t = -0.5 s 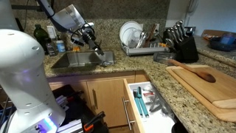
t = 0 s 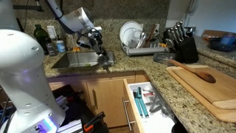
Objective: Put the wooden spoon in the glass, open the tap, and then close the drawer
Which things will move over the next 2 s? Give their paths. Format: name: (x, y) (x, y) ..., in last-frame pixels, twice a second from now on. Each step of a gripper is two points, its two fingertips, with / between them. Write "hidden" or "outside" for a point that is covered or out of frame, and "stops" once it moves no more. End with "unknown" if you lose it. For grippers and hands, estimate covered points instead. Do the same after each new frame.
gripper: (105, 60)/(108, 60) (111, 83)/(118, 81) (109, 85)/(117, 83) (107, 98)/(119, 97) (111, 98)/(122, 96)

